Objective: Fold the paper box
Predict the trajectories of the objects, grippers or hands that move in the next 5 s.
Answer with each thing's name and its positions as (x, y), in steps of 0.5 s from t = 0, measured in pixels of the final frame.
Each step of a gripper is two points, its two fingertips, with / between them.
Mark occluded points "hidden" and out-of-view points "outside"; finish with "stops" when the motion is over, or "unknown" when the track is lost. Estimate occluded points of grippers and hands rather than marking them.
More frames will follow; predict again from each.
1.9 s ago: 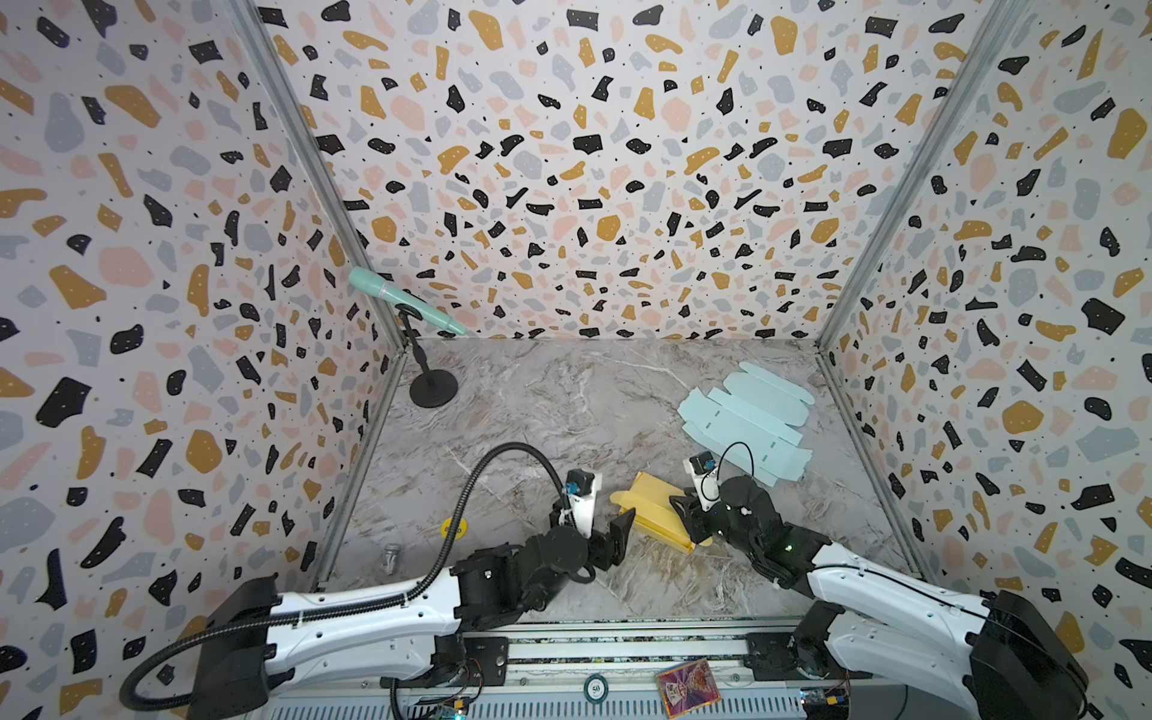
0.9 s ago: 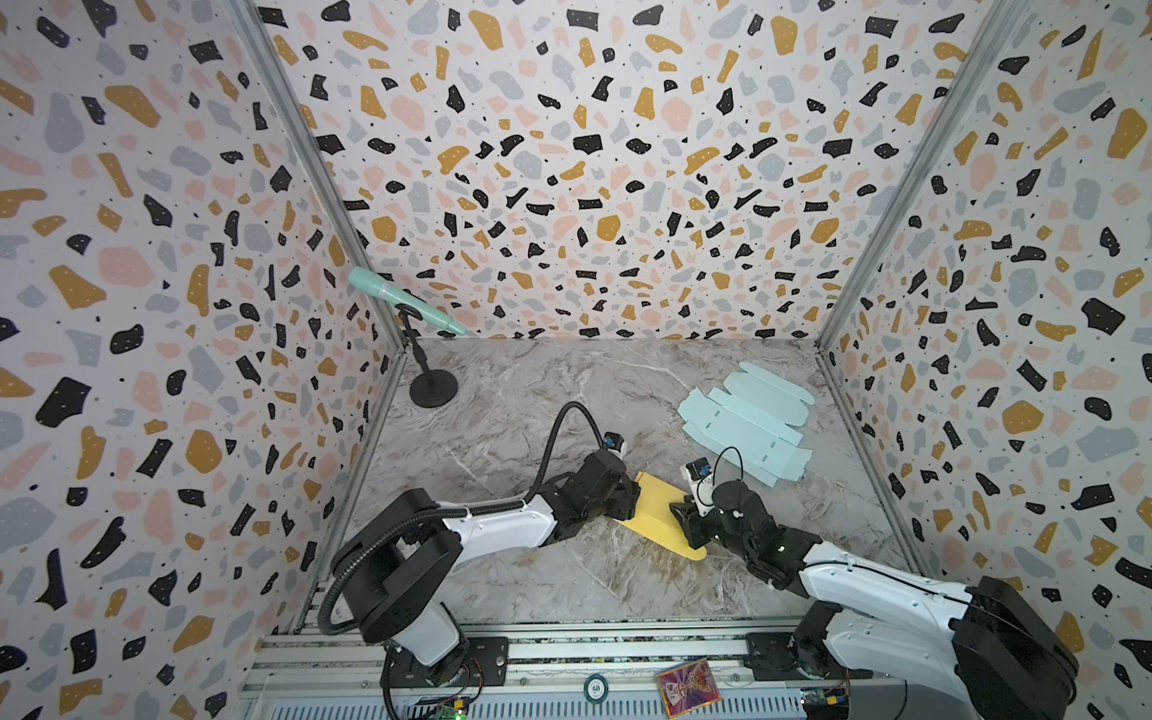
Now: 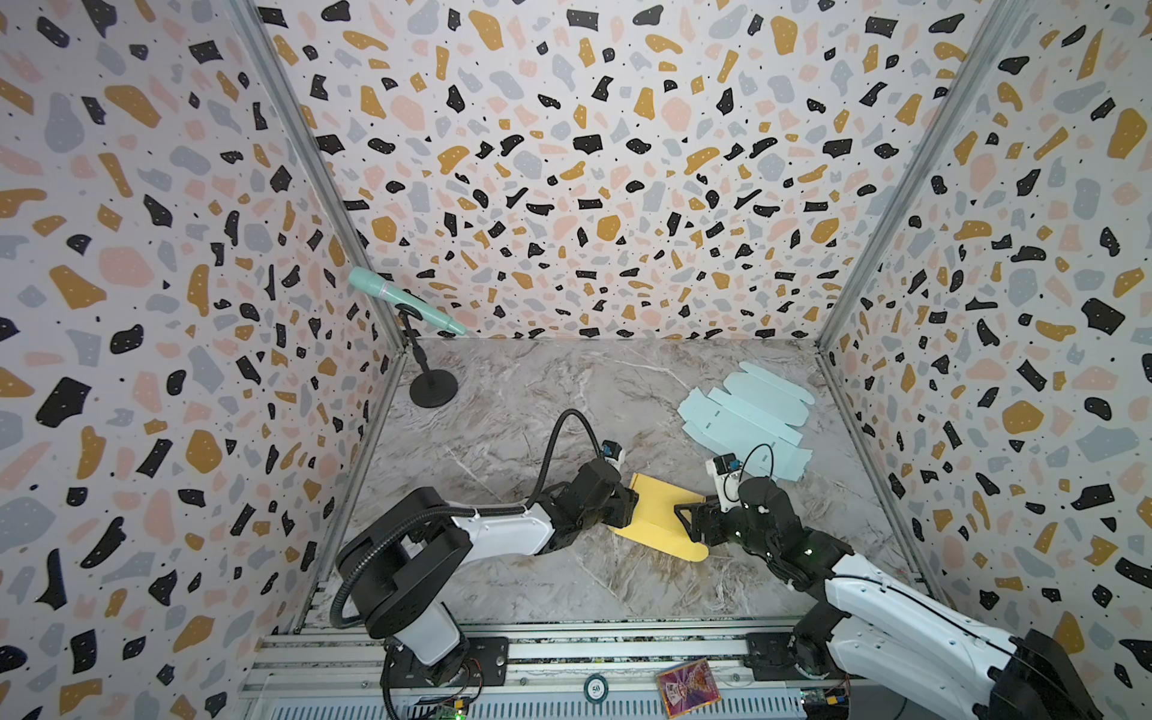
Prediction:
yellow paper box: (662, 517) (659, 511) (656, 511) (644, 508) (632, 506) stops
left gripper: (634, 490)/(630, 511) (632, 495)/(628, 517) (630, 495)/(626, 517) (623, 493)/(617, 517) (610, 493)/(605, 515) (601, 488)/(598, 509) (603, 517)/(607, 529) (611, 520)/(614, 531) stops
right gripper: (675, 508)/(693, 538) (682, 517)/(698, 544) (681, 513)/(696, 541) (666, 511)/(684, 538) (655, 508)/(673, 535) (659, 511)/(675, 538) (660, 524)/(677, 549) (657, 531)/(675, 557) (654, 536)/(672, 561) stops

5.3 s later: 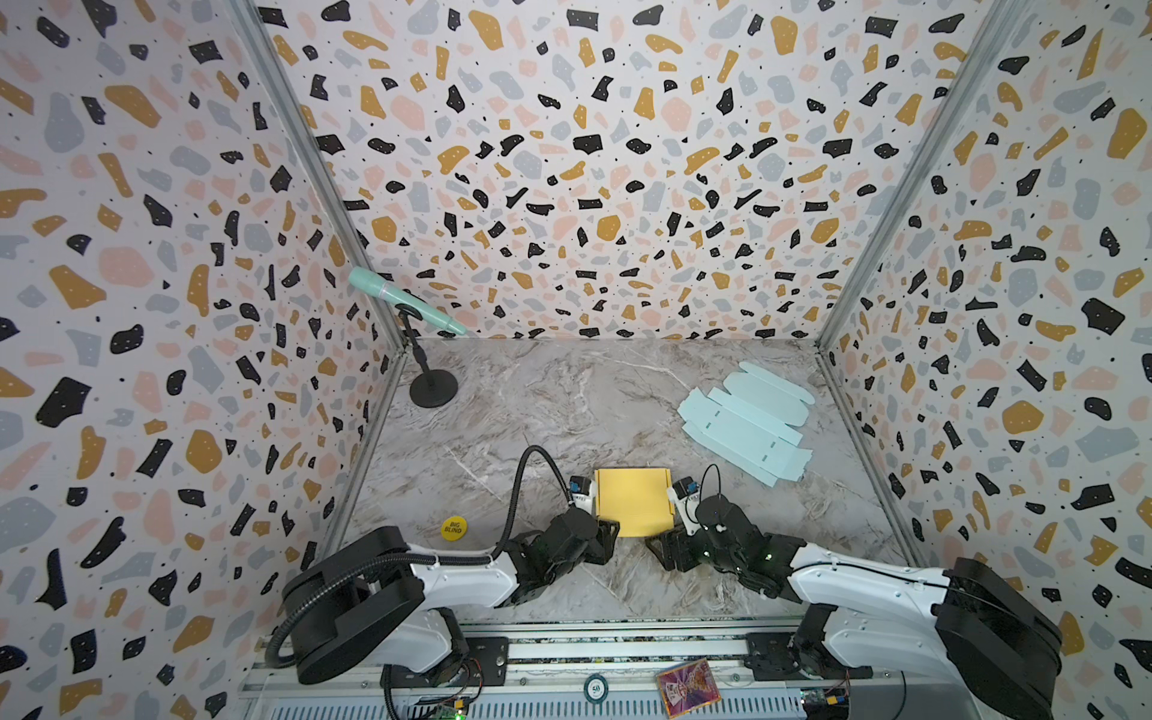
left gripper: (612, 520)/(616, 531) (610, 521)/(614, 531) (608, 521)/(613, 531) (607, 522)/(612, 531) (605, 519)/(611, 528) (603, 517)/(610, 526) (613, 515)/(620, 524) (622, 514)/(631, 523) (632, 513)/(641, 522) stops
right gripper: (646, 542)/(664, 565) (647, 520)/(664, 544) (647, 497)/(663, 523) (648, 475)/(662, 502) (645, 468)/(660, 494) (643, 461)/(657, 486) (639, 461)/(655, 484) (635, 461)/(653, 482) (632, 461)/(652, 481) stops

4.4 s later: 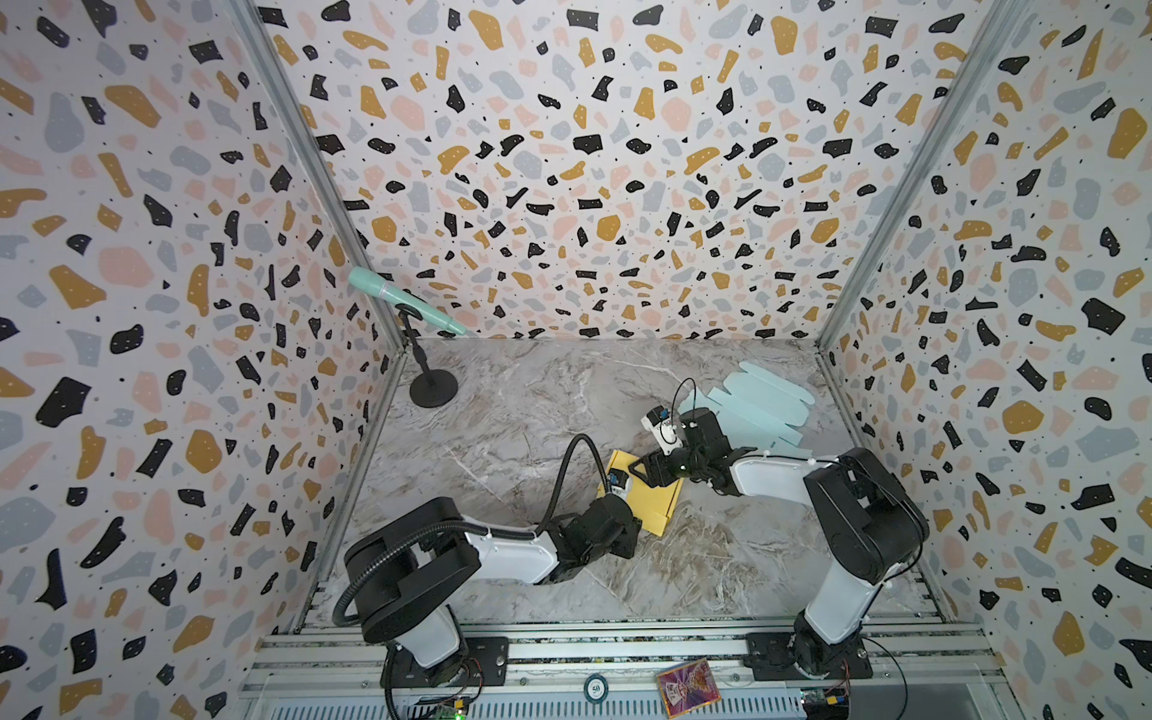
yellow paper box: (641, 493) (641, 491) (641, 491) (640, 491) (638, 491) (637, 491) (637, 491) (633, 494) (615, 499) (602, 503) (602, 504)
left gripper: (632, 513)/(641, 522) (632, 511)/(641, 522) (632, 511)/(641, 522) (617, 494)/(624, 508) (602, 478)/(607, 493) (587, 461)/(590, 479) (593, 472)/(595, 492) (593, 490)/(594, 509) (601, 519)/(609, 532) (596, 528)/(606, 539) (578, 516)/(583, 530)
right gripper: (630, 466)/(650, 484) (630, 468)/(650, 488) (630, 470)/(650, 490) (646, 482)/(665, 503) (662, 494)/(680, 516) (679, 506)/(695, 529) (672, 503)/(690, 528) (673, 501)/(688, 525) (651, 485)/(668, 507) (640, 471)/(660, 494) (648, 476)/(668, 500)

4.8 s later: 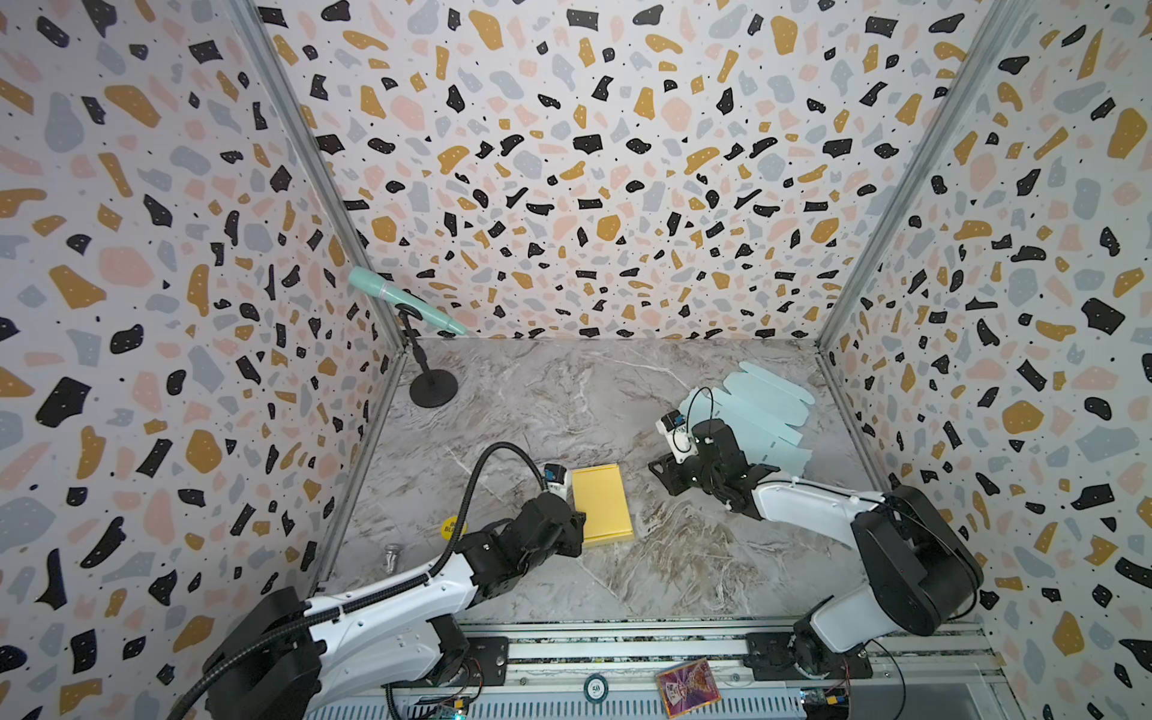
left gripper: (578, 513)/(583, 527) (579, 521)/(584, 534) (579, 528)/(585, 541) (580, 533)/(585, 546) (580, 535)/(585, 547) (560, 504)/(565, 520) (579, 484)/(580, 502) (580, 483)/(580, 501) (574, 480)/(575, 498) (580, 476)/(581, 494) (575, 470)/(578, 488)
right gripper: (650, 466)/(670, 491) (646, 490)/(665, 514) (643, 513)/(660, 536) (641, 529)/(657, 551) (643, 533)/(657, 554) (650, 511)/(666, 535) (636, 495)/(651, 521) (633, 495)/(649, 520) (638, 487)/(654, 512) stops

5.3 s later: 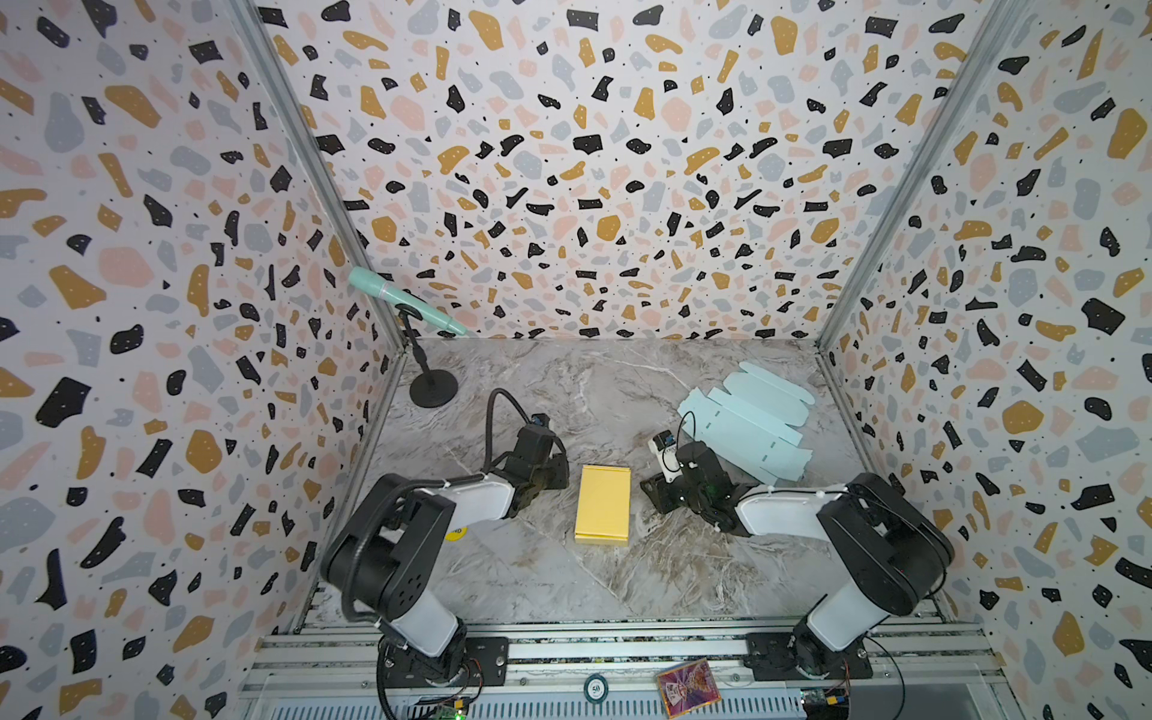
yellow paper box: (603, 504) (603, 504) (603, 504) (603, 501) (605, 503) (607, 507) (603, 508) (593, 494) (585, 468) (588, 435) (590, 403)
left gripper: (563, 464)/(567, 482) (593, 521)/(582, 551) (607, 549)/(594, 577) (607, 540)/(597, 565) (600, 529)/(591, 556) (592, 520)/(583, 548) (583, 513)/(575, 542) (575, 497)/(570, 524) (567, 471)/(565, 494) (570, 434)/(569, 455) (574, 396)/(573, 416)
right gripper: (641, 484)/(659, 509) (605, 454)/(630, 476) (596, 467)/(622, 483) (599, 476)/(624, 492) (610, 494)/(637, 510) (624, 515)/(652, 531) (626, 526)/(657, 543) (616, 512)/(646, 529) (605, 484)/(633, 498) (604, 448)/(628, 462) (603, 412)/(624, 427)

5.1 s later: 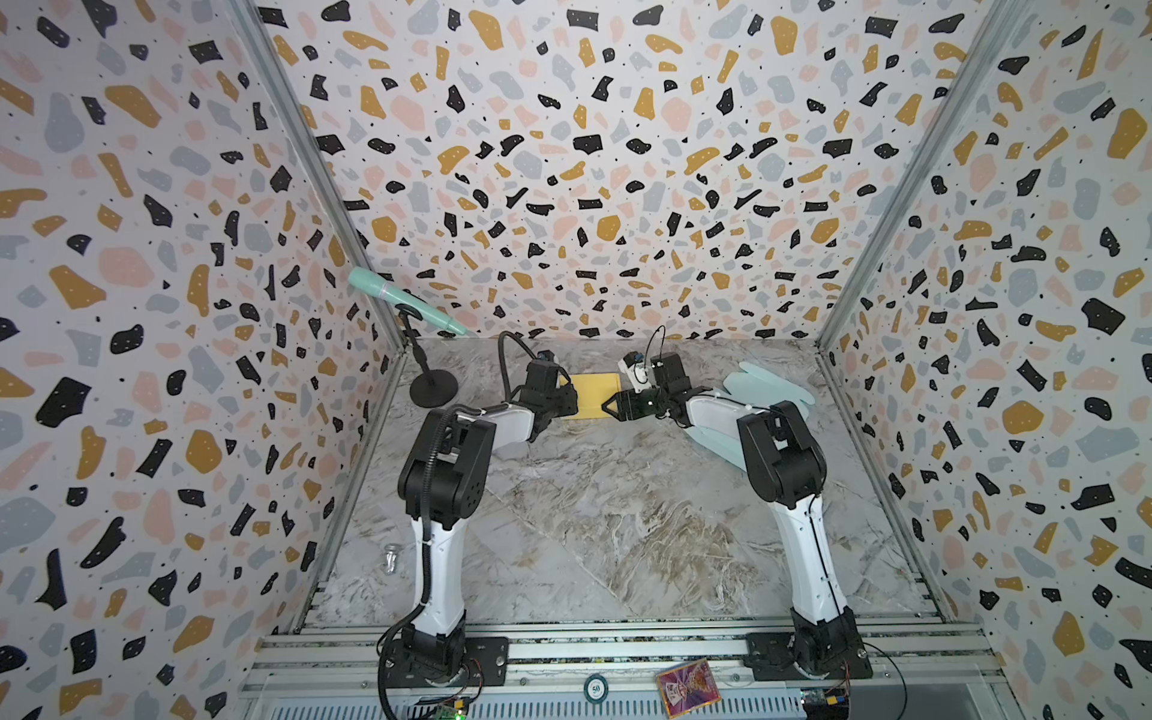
light blue flat box blank: (747, 423) (747, 423) (747, 423) (747, 423) (747, 423) (747, 423) (747, 423) (748, 422) (748, 419) (730, 403) (711, 387)
left gripper: (574, 389)/(574, 409) (576, 382)/(576, 402) (581, 383)/(582, 403) (580, 388)/(585, 409) (590, 438)/(587, 465) (609, 495)/(592, 528) (598, 501)/(580, 540) (592, 502)/(575, 542) (590, 502)/(574, 541) (584, 499)/(569, 539) (578, 497)/(565, 536)
right gripper: (603, 405)/(623, 419) (603, 399)/(621, 413) (600, 402)/(619, 417) (607, 403)/(627, 421) (642, 413)/(657, 432) (661, 426)/(672, 446) (667, 434)/(679, 453) (673, 433)/(684, 451) stops

